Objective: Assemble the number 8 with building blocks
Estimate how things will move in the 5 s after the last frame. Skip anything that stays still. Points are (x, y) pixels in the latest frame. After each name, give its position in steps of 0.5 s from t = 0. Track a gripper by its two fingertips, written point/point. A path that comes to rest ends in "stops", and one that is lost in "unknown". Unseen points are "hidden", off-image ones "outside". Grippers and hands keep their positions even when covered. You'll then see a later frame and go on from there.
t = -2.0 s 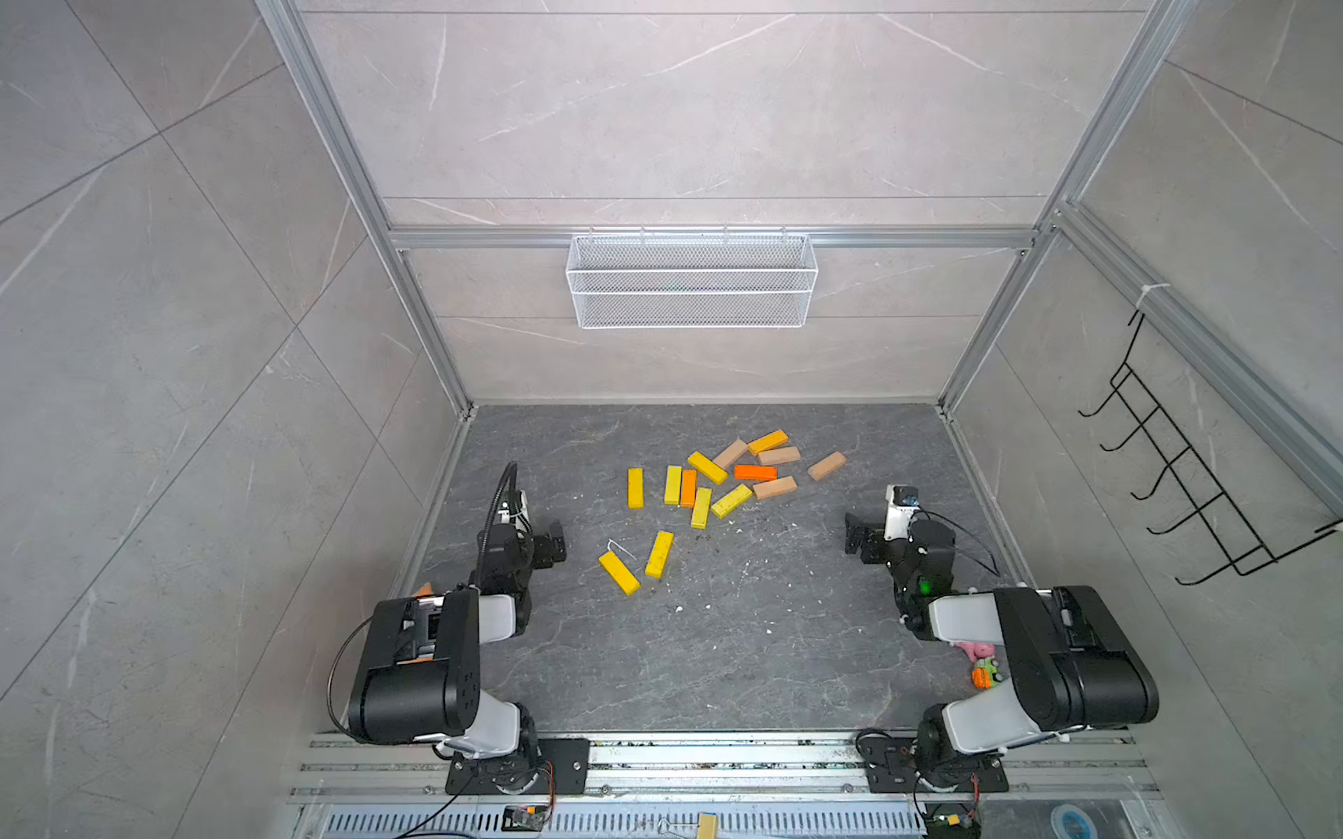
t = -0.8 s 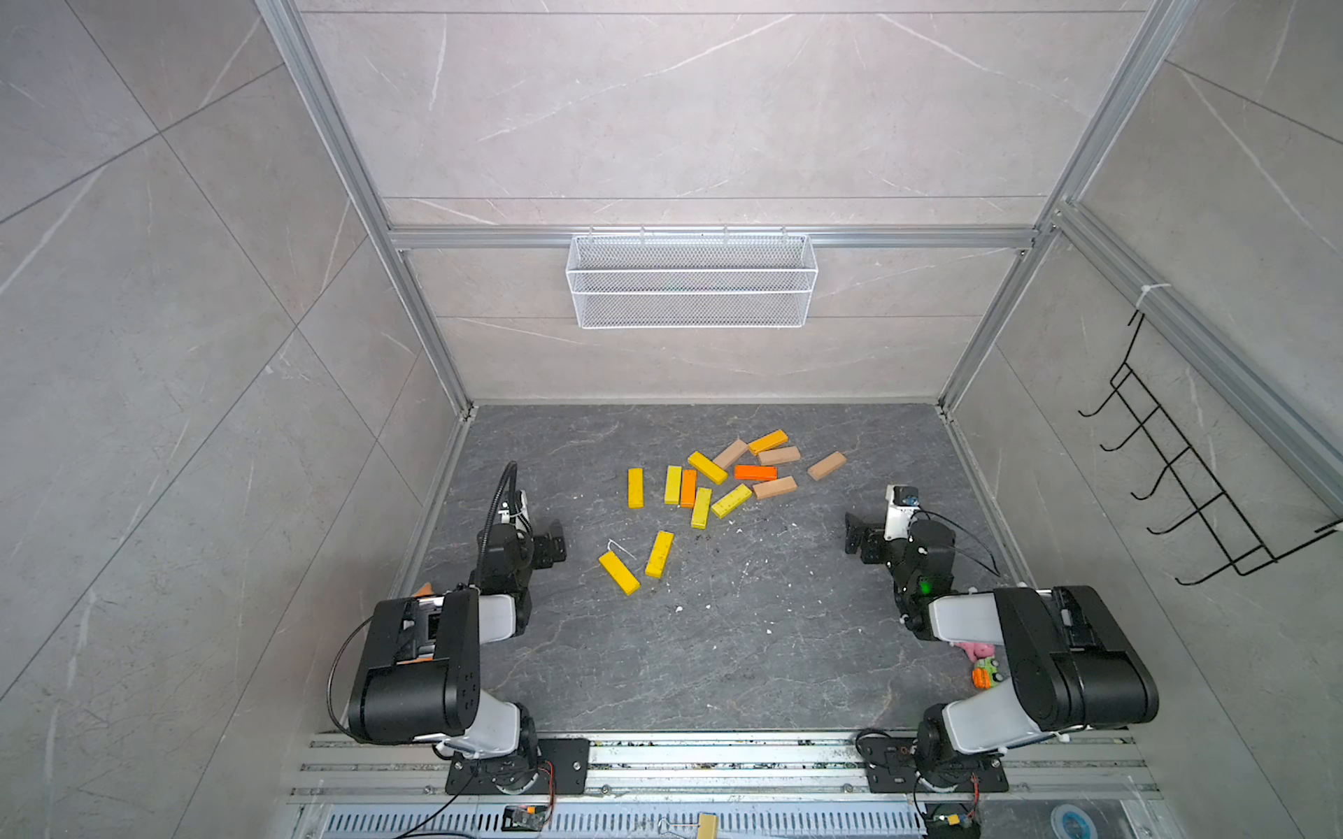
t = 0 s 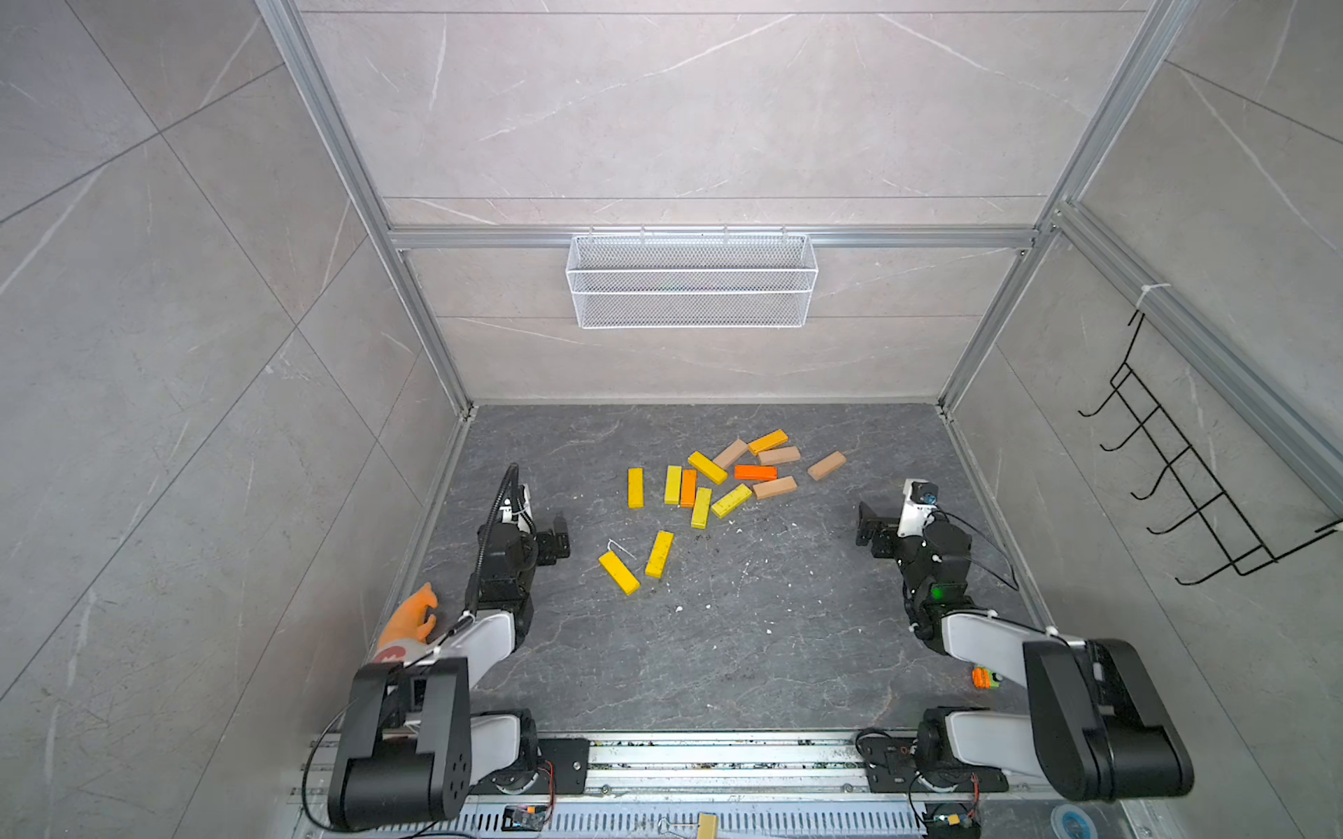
robot's left gripper: (508, 519)/(560, 516) (528, 509)/(581, 495) (573, 566)/(621, 550) (586, 587)/(630, 569) (592, 600)/(635, 584) (597, 605)/(637, 590) (606, 601)/(642, 585) (604, 587)/(637, 571) (609, 582)/(631, 573) (622, 576)/(638, 575) (626, 573)/(646, 573)
robot's right gripper: (860, 504)/(912, 507) (816, 480)/(865, 476) (770, 509)/(814, 505) (726, 514)/(771, 508) (701, 517)/(744, 510) (703, 516)/(746, 509) (715, 521)/(758, 514) (714, 527)/(757, 519) (717, 532)/(761, 522) (722, 539)/(766, 530) (725, 542)/(769, 532)

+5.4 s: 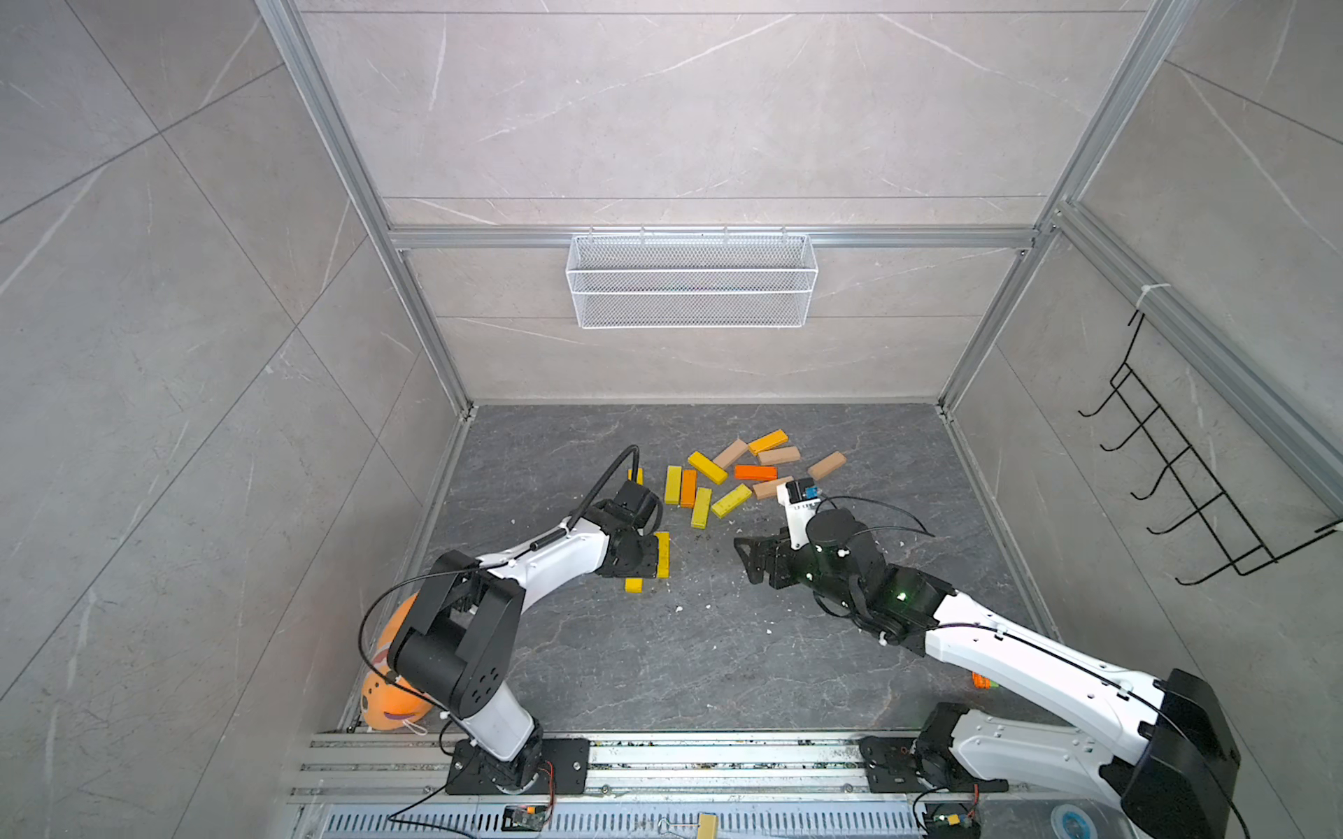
yellow block: (661, 554) (661, 554) (661, 554) (663, 554) (696, 554) (701, 558) (698, 564) stops
robot's left gripper: (625, 566)/(651, 566) (649, 537)/(676, 537) (652, 545)/(677, 545) (657, 548)/(679, 548) (694, 540)/(709, 544) (700, 554)/(710, 564) (696, 558)/(709, 573) (690, 553)/(713, 566) (665, 593)/(693, 592) stops
robot's right gripper: (735, 542)/(780, 532) (746, 539)/(792, 529) (750, 544)/(796, 534) (753, 547)/(799, 537) (755, 547)/(801, 538) (760, 547)/(806, 538) (764, 548)/(811, 539) (766, 549)/(813, 540) (733, 578)/(767, 567) (716, 562)/(741, 559) (710, 554)/(731, 554)

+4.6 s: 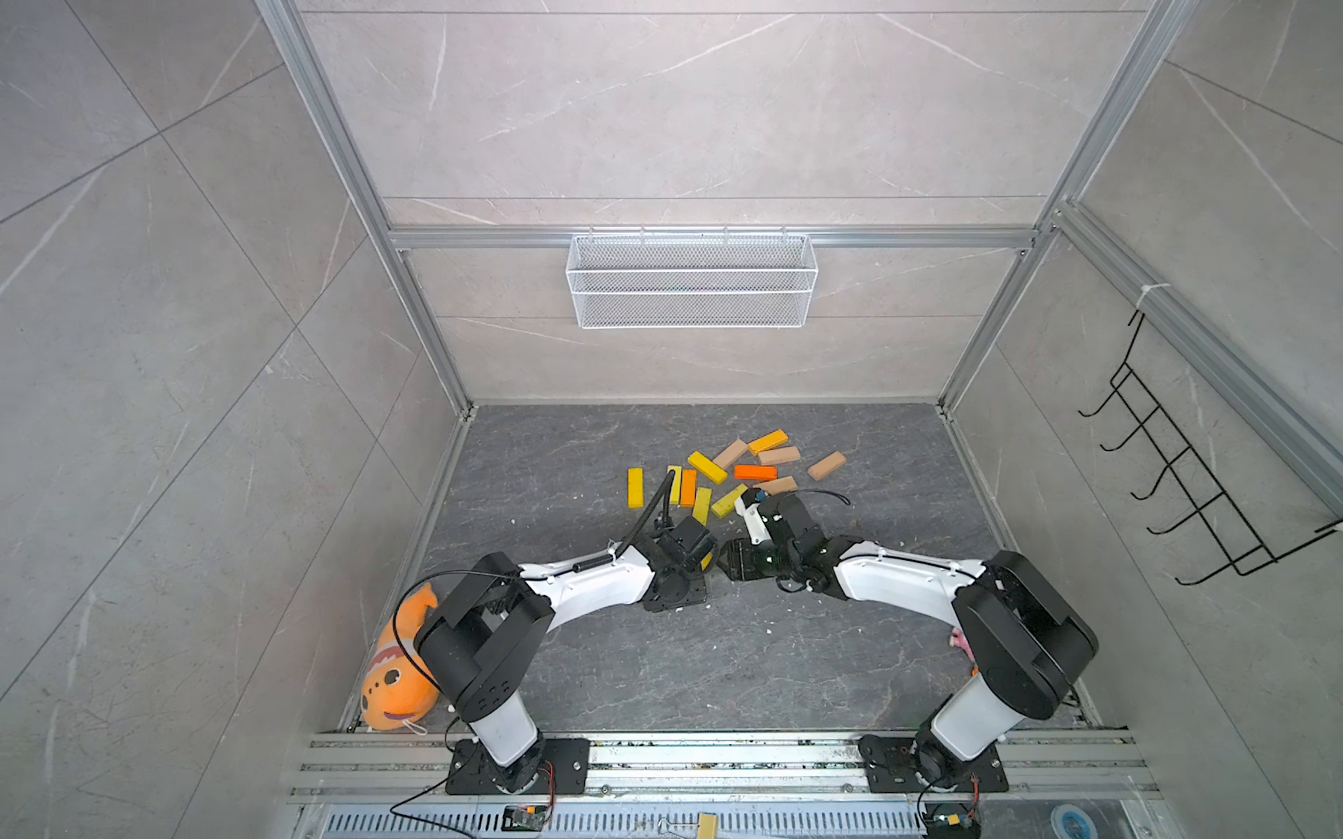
robot's left gripper: (670, 596)/(695, 590) (674, 595)/(698, 589) (681, 588)/(704, 582) (679, 579)/(700, 574) (675, 570)/(694, 565) (663, 573)/(689, 571) (654, 562)/(683, 561) (647, 565)/(676, 562) (619, 566)/(646, 557) stops

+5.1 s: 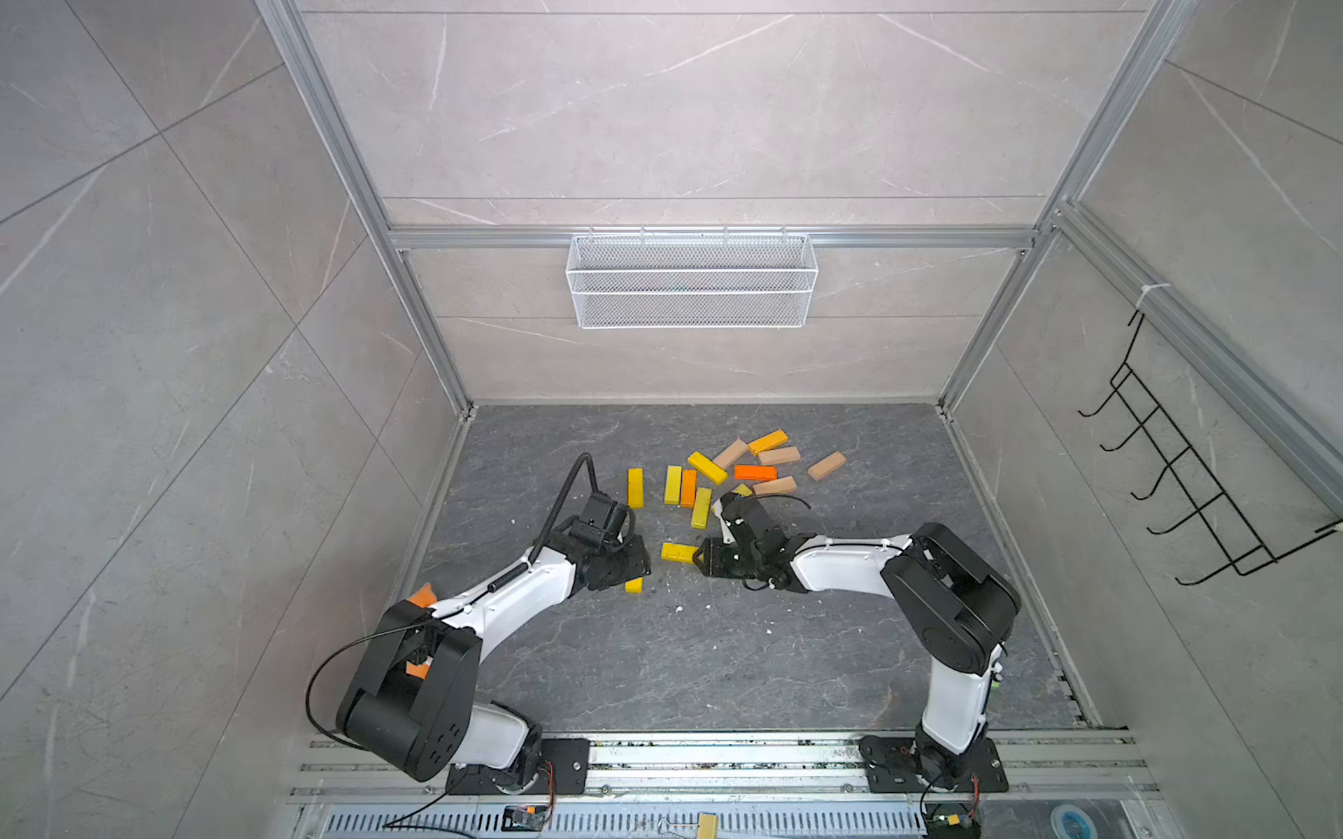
robot's left gripper: (623, 569)/(649, 560) (613, 572)/(639, 562) (620, 569)/(644, 559) (622, 567)/(644, 557) (627, 567)/(646, 558) (629, 565)/(648, 556) (618, 553)/(639, 544) (617, 503)/(642, 496) (624, 489)/(648, 485) (629, 491)/(643, 489) (643, 495)/(658, 494)
robot's right gripper: (693, 558)/(710, 559) (691, 553)/(707, 555) (689, 553)/(704, 554) (684, 553)/(699, 554) (682, 552)/(697, 553) (680, 554)/(694, 555) (695, 554)/(715, 555) (721, 553)/(743, 552) (735, 561)/(759, 559) (742, 562)/(766, 560) (756, 575)/(782, 570)

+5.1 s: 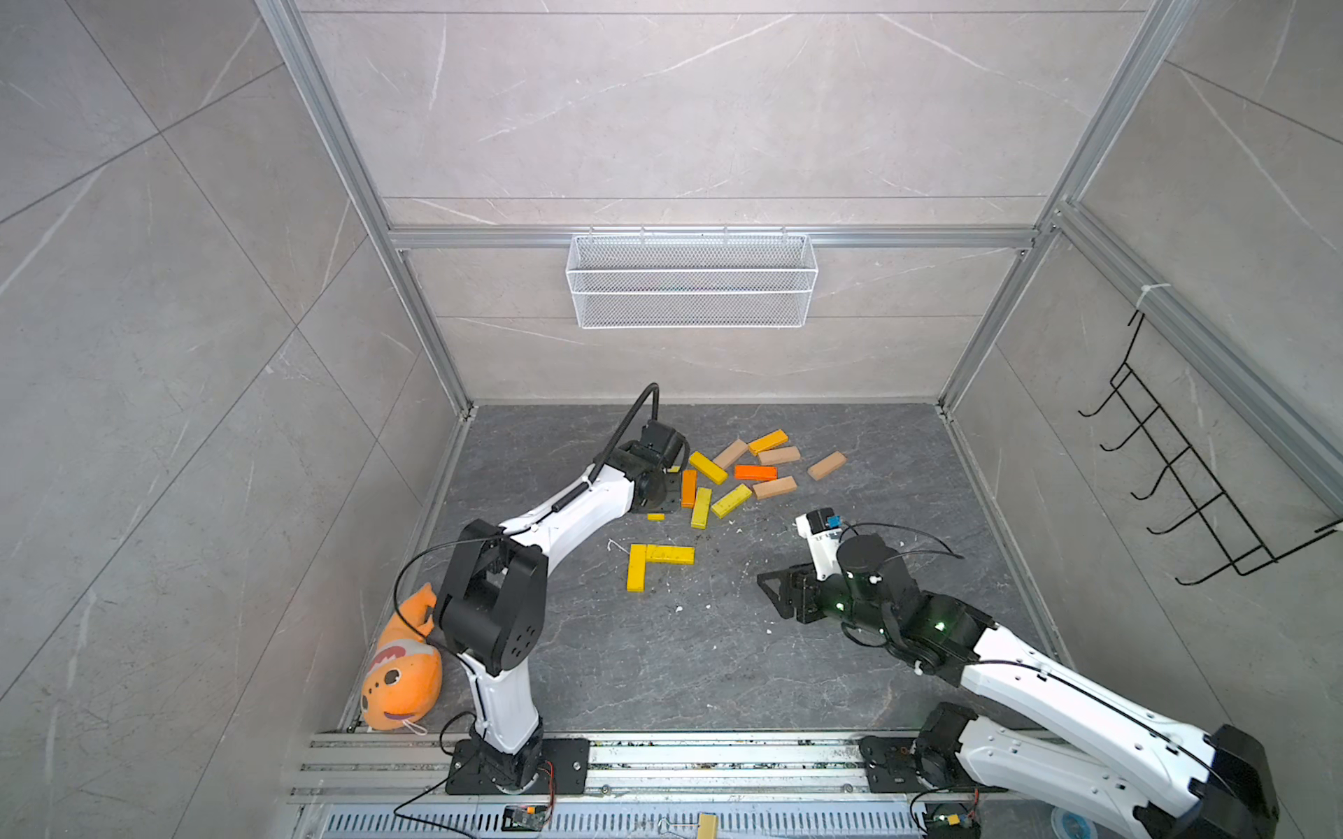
yellow block: (657, 499) (699, 564) stops
robot's left gripper: (650, 499)/(666, 498) (691, 562)/(708, 562) (701, 581)/(717, 581) (696, 580)/(712, 580) (696, 575)/(712, 575) (694, 575)/(711, 574) (692, 576)/(712, 575) (690, 575)/(715, 574) (721, 519)/(748, 525) (693, 500)/(715, 504) (694, 502)/(716, 506)
robot's right gripper: (758, 579)/(789, 572) (785, 604)/(827, 589) (796, 613)/(840, 598) stops

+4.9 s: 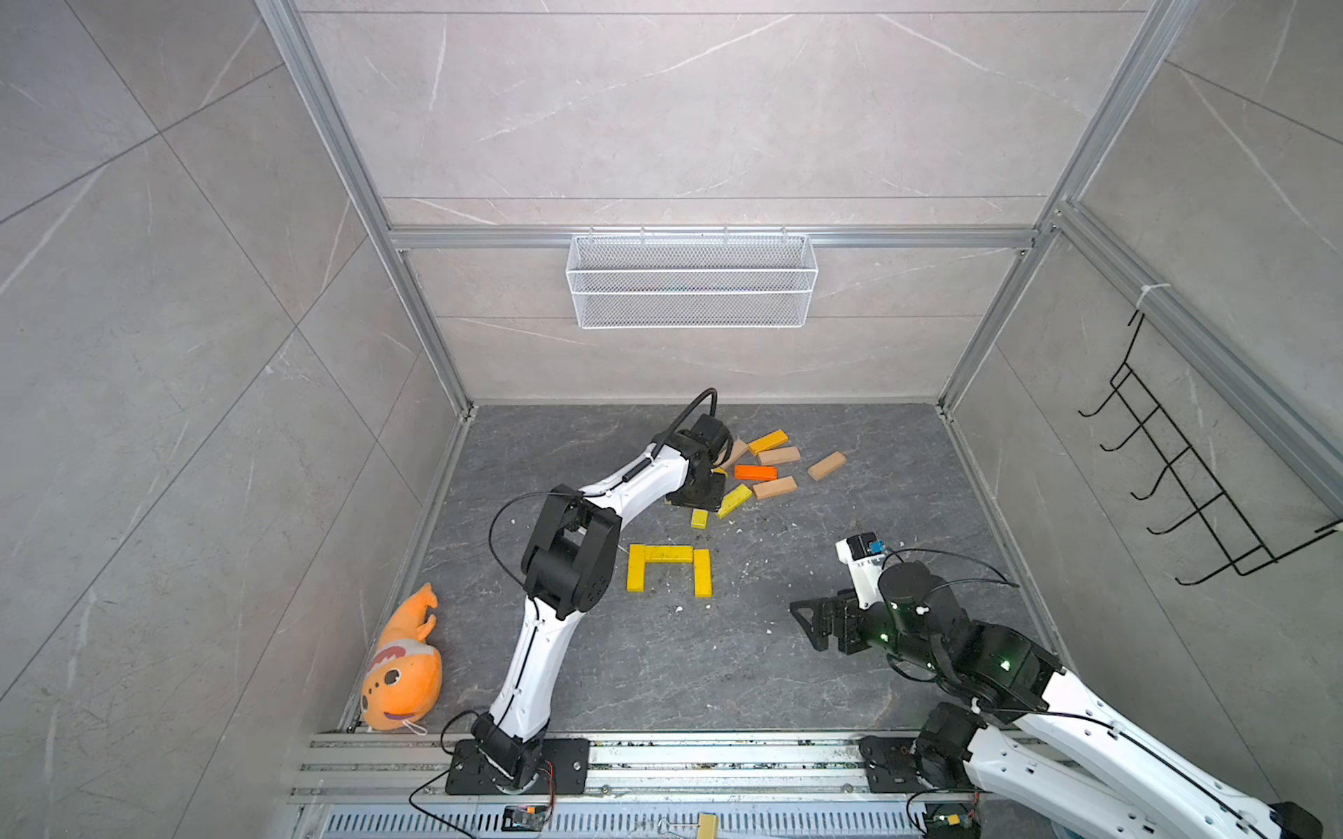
lemon-yellow block: (701, 508) (701, 508) (701, 507) (699, 511) (688, 559) (675, 625) (674, 631) (667, 621) stops
robot's left gripper: (693, 501)/(714, 504) (691, 508)/(713, 512) (694, 508)/(711, 511) (698, 504)/(712, 509) (689, 556)/(702, 565) (664, 626)/(678, 636) (660, 626)/(687, 643) (630, 643)/(661, 651) (625, 635)/(651, 635) stops
robot's right gripper: (791, 607)/(838, 596) (793, 606)/(839, 594) (795, 605)/(842, 594) (796, 605)/(842, 594) (792, 609)/(836, 593) (771, 619)/(815, 599) (768, 617)/(812, 596) (768, 618)/(812, 598) (767, 621)/(811, 600) (738, 631)/(765, 624) (687, 629)/(707, 626)

